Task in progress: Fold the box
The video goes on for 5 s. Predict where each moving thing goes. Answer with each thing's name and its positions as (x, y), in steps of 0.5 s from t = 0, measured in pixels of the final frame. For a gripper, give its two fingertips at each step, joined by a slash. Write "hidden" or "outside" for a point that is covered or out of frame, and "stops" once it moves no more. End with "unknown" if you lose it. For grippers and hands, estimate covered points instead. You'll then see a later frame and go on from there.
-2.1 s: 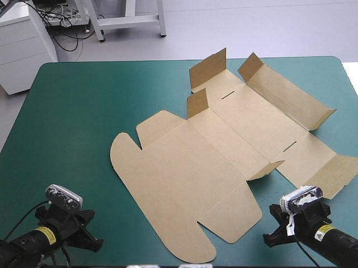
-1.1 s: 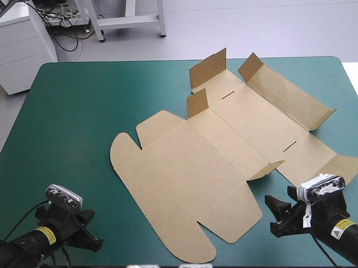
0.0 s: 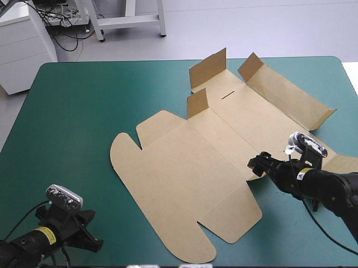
brown cardboard box: (228, 152) (228, 152) (228, 152) (228, 151) (227, 150) (250, 146) (226, 152) (215, 147) (205, 142) (196, 139) (201, 145)
right gripper: (255, 170)/(270, 164) (260, 170)/(273, 165) (266, 169)/(277, 165) (268, 163)/(275, 160) (270, 157)/(273, 155) (279, 115)/(282, 111) (244, 101)/(243, 98) (232, 99)/(231, 96) (220, 97)/(219, 94) (208, 97)/(208, 93) (206, 100)/(205, 97)

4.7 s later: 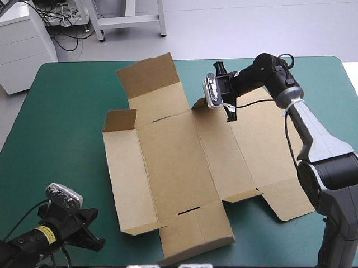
brown cardboard box: (204, 152) (199, 141) (199, 141) (204, 147) (208, 153) (212, 159) stops
left gripper: (94, 209)/(97, 211) (93, 209)/(96, 210) (92, 207)/(95, 209) (91, 206)/(95, 208) (91, 204)/(94, 206) (89, 199)/(92, 201) (86, 136)/(95, 141) (85, 115)/(96, 122) (81, 121)/(88, 127) (81, 132)/(82, 137) (94, 144)/(90, 148)
right gripper: (208, 105)/(208, 102) (204, 97)/(204, 94) (205, 97)/(205, 93) (220, 92)/(226, 85) (235, 88)/(246, 76) (250, 85)/(266, 69) (266, 124)/(284, 110) (282, 163)/(301, 151) (292, 179)/(312, 170) (299, 187)/(319, 179) (303, 192)/(323, 184)

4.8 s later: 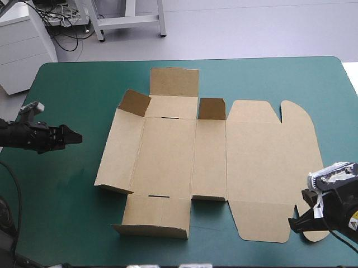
brown cardboard box: (212, 159) (212, 159) (212, 159) (213, 159) (215, 164) (204, 162) (195, 163) (196, 175) (196, 184) (197, 187) (197, 188)
left gripper: (81, 137)/(79, 142) (108, 151)/(103, 154) (124, 160)/(118, 162) (122, 161)/(118, 163) (124, 154)/(121, 156) (138, 114)/(136, 117) (150, 92)/(149, 95) (154, 105)/(154, 109) (158, 115)/(159, 119) (164, 119)/(165, 123) (168, 121)/(168, 125)
right gripper: (303, 192)/(323, 184) (303, 192)/(323, 184) (303, 192)/(323, 184) (303, 192)/(323, 184) (302, 191)/(322, 183) (301, 188)/(321, 179) (300, 182)/(320, 174) (299, 177)/(320, 170) (298, 167)/(319, 162) (296, 149)/(317, 145) (292, 128)/(311, 125)

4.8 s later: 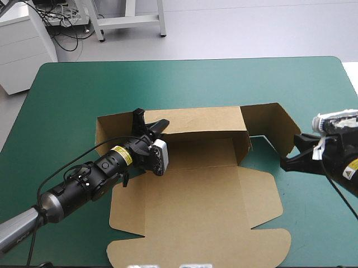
brown cardboard box: (197, 188) (197, 188) (196, 188) (196, 188) (196, 187) (193, 188) (191, 189) (191, 189) (190, 189) stops
right gripper: (295, 137)/(316, 134) (285, 109)/(300, 107) (275, 82)/(283, 81) (267, 88)/(275, 89) (260, 102)/(268, 100) (260, 117)/(268, 118) (251, 133)/(258, 135) (242, 150)/(247, 154) (222, 145)/(237, 149) (228, 140)/(240, 141) (232, 135)/(241, 135)

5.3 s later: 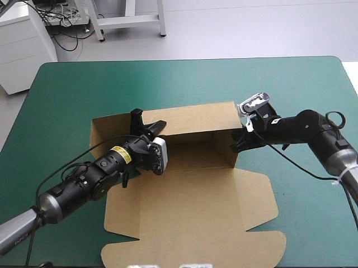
brown cardboard box: (187, 189) (198, 189) (205, 184) (208, 170) (211, 169) (211, 181) (212, 177) (211, 171) (209, 166) (209, 166) (209, 153)
left gripper: (166, 122)/(166, 127) (170, 121)/(175, 147) (196, 132)/(199, 164) (184, 140)/(188, 157) (166, 141)/(168, 148) (103, 109)/(104, 113) (76, 100)/(76, 103) (72, 99)/(72, 103) (72, 100)/(72, 103) stops
right gripper: (232, 135)/(239, 135) (238, 129)/(243, 128) (244, 124)/(250, 122) (245, 111)/(250, 110) (246, 110)/(251, 109) (248, 119)/(253, 118) (242, 103)/(247, 102) (238, 93)/(250, 90) (234, 93)/(254, 89) (229, 117)/(251, 114) (240, 104)/(252, 102)

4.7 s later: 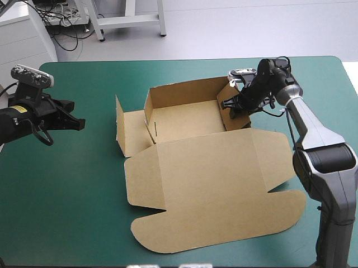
brown cardboard box: (209, 166) (209, 147) (214, 123) (230, 99) (226, 99) (221, 109) (220, 119) (223, 117) (221, 110) (211, 106) (203, 109)
left gripper: (74, 102)/(74, 106) (71, 102)/(71, 106) (66, 102)/(66, 106) (69, 101)/(69, 105) (96, 92)/(96, 95) (121, 83)/(122, 87) (136, 81)/(136, 85) (143, 81)/(142, 83) (150, 78)/(145, 77) (156, 67)/(147, 69) (153, 69)/(142, 71)
right gripper: (232, 117)/(249, 114) (243, 99)/(254, 96) (261, 77)/(266, 76) (292, 56)/(299, 55) (296, 53)/(303, 52) (287, 60)/(293, 58) (272, 66)/(278, 65) (263, 65)/(269, 63) (261, 61)/(267, 59) (254, 57)/(260, 56) (244, 61)/(250, 60)

